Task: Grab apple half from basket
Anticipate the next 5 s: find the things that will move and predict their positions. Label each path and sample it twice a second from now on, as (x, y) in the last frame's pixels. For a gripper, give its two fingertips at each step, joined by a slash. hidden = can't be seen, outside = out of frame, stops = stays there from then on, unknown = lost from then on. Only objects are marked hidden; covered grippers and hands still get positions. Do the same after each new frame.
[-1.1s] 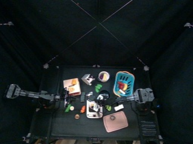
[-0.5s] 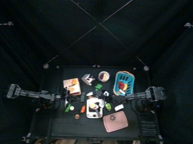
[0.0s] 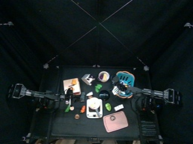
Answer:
white slotted spatula: (116, 90) (121, 85) stops
right gripper: (117, 87)/(118, 90) (122, 83)/(122, 86) stops

